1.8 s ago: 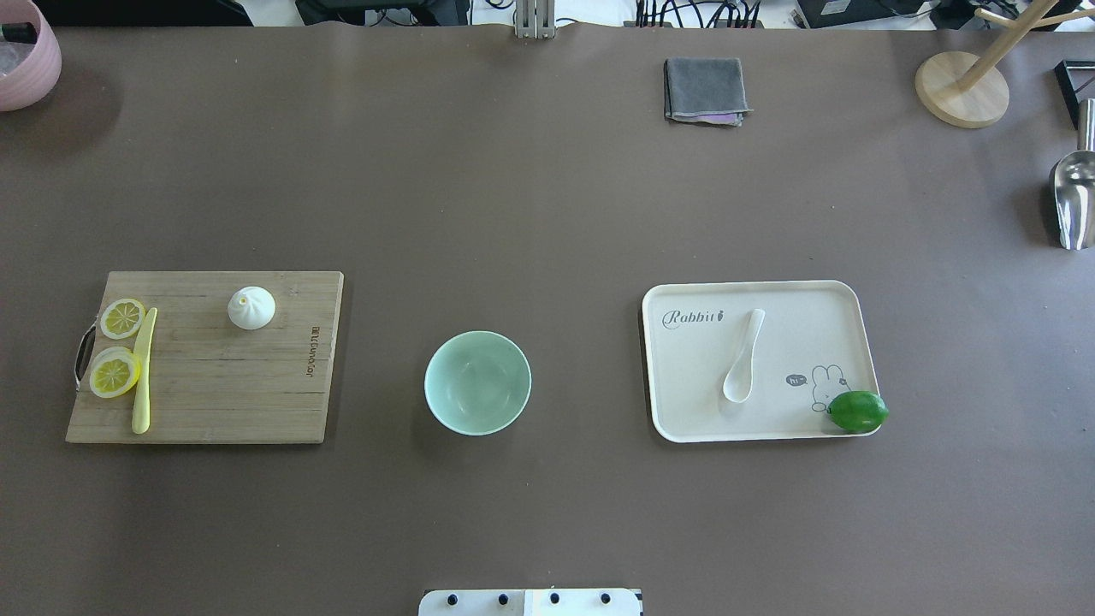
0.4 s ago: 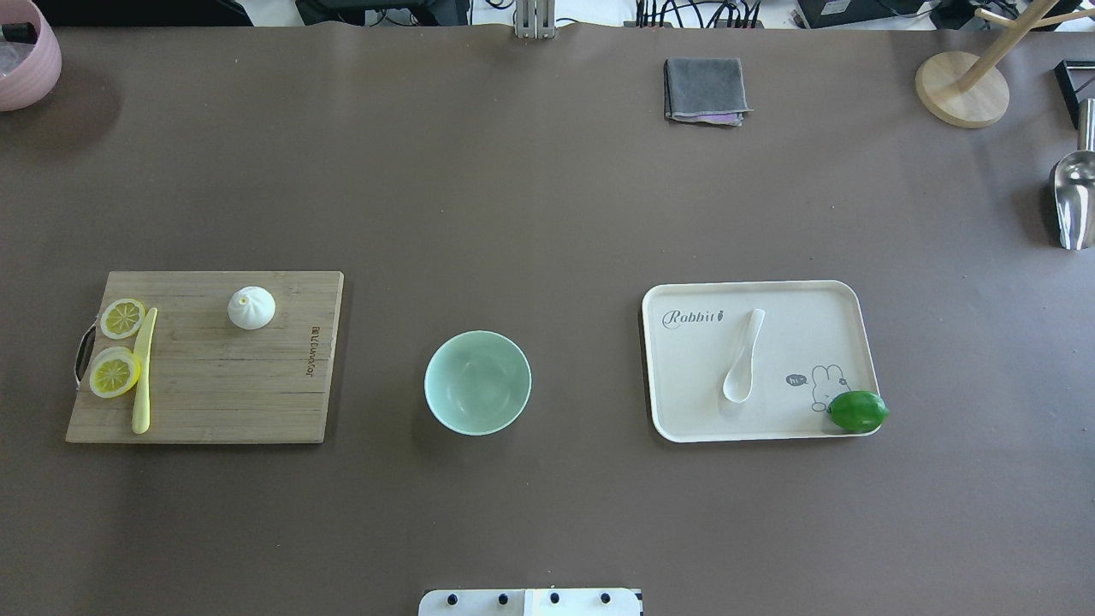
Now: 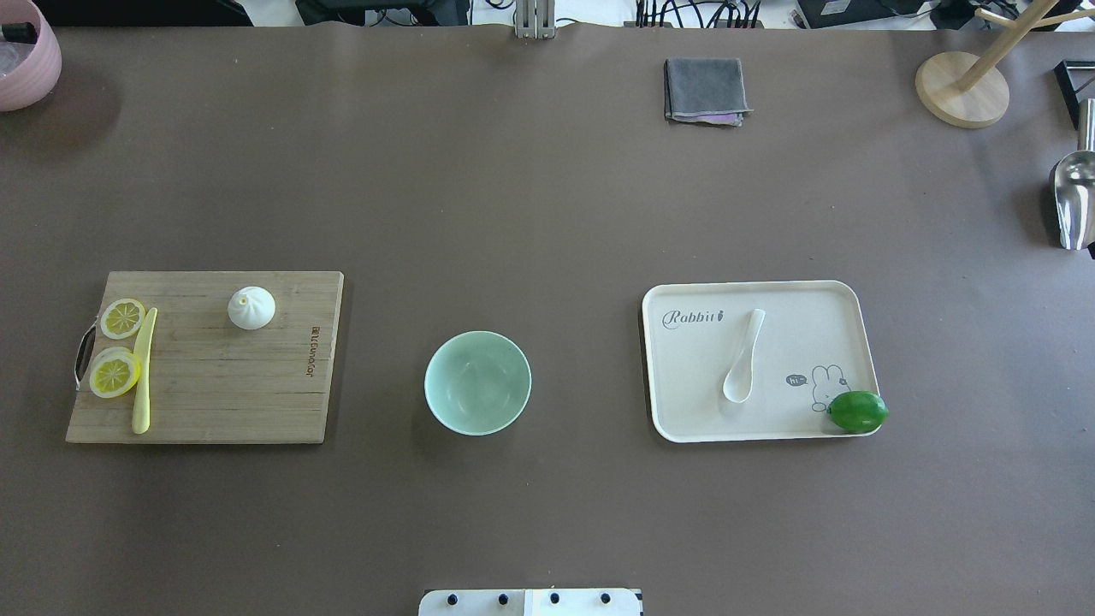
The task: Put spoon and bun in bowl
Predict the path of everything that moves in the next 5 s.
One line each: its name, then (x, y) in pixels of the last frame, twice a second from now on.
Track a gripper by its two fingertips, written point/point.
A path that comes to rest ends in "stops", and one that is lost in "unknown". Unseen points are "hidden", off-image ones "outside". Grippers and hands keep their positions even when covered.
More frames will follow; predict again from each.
white ceramic spoon: (743, 358) (743, 358) (743, 358) (743, 358) (743, 358) (743, 359) (746, 366) (710, 353) (643, 340) (551, 337) (523, 359)
robot's left gripper: outside outside (2, 251)/(68, 235) (38, 253)/(102, 236) (44, 252)/(108, 235) (45, 250)/(109, 233) (46, 250)/(110, 232) (90, 264)/(153, 243) (182, 308)/(244, 285) (195, 327)/(258, 311) (179, 323)/(242, 310)
robot's right gripper: (1092, 255)/outside (1019, 257)/(1083, 263) (873, 262)/(938, 280) (799, 296)/(863, 318) (749, 329)/(807, 350) (736, 332)/(784, 348) (746, 339)/(757, 343) (716, 325)/(726, 330) (659, 316)/(669, 323) (575, 310)/(583, 319) (530, 326)/(538, 336)

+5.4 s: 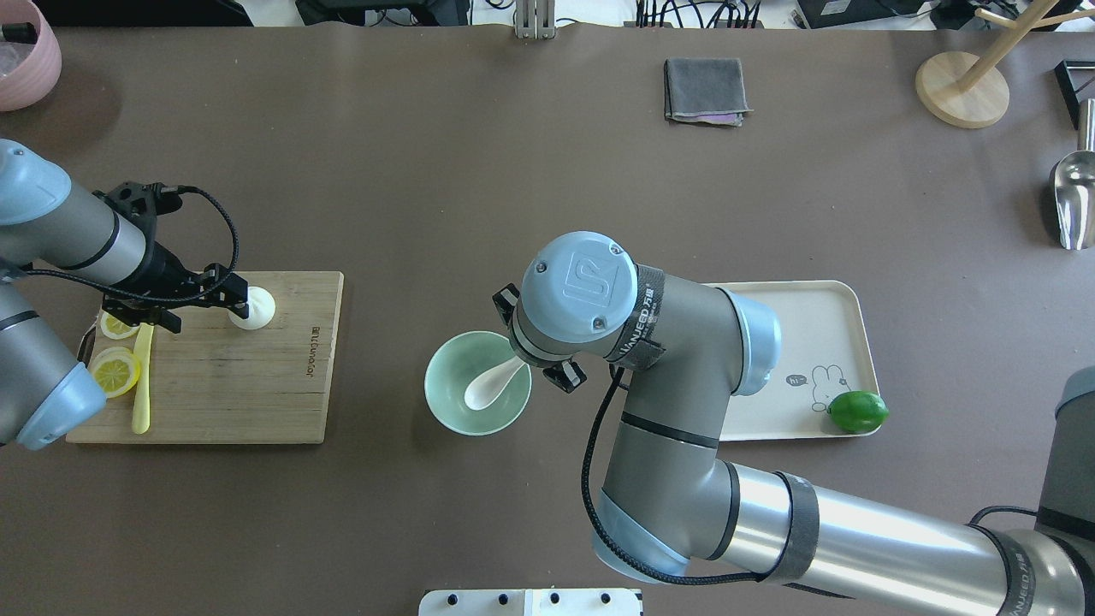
white steamed bun: (252, 308) (252, 308) (254, 308) (291, 298) (366, 292) (440, 329) (471, 359) (462, 368) stops
robot's left gripper: (181, 325)/(243, 313) (204, 313)/(264, 302) (229, 305)/(274, 296) (261, 299)/(270, 297) (357, 289)/(366, 285) (443, 329)/(449, 325) (424, 353)/(452, 338) (361, 347)/(423, 321) (233, 286)/(298, 282) (53, 231)/(118, 243) outside
robot's right gripper: (526, 343)/(534, 354) (521, 302)/(562, 354) (545, 289)/(589, 344) (601, 259)/(649, 313) (663, 242)/(715, 290) (743, 232)/(803, 270) (805, 227)/(869, 258) (845, 220)/(911, 245) (920, 212)/(990, 228) (1025, 224)/outside outside

